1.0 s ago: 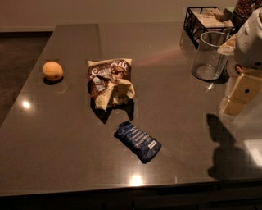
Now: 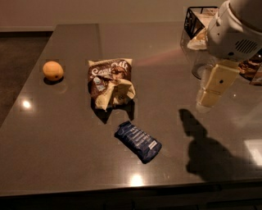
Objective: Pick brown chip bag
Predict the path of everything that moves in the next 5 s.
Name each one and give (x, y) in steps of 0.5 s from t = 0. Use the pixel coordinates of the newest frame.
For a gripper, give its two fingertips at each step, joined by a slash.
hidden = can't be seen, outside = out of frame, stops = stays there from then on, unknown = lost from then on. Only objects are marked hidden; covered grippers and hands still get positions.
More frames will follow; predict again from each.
brown chip bag: (111, 83) (111, 83) (111, 83) (111, 83) (111, 83) (112, 83) (114, 83) (116, 81) (118, 76) (120, 57) (122, 39)
robot gripper: (202, 110)/(188, 46) (167, 108)/(156, 50) (135, 110)/(133, 59) (114, 111)/(118, 64) (98, 113)/(108, 70) (100, 111)/(109, 75) (111, 107)/(115, 82) (117, 100)/(119, 84) (122, 85)/(124, 75) (124, 66)/(125, 58) (125, 47)/(126, 41)

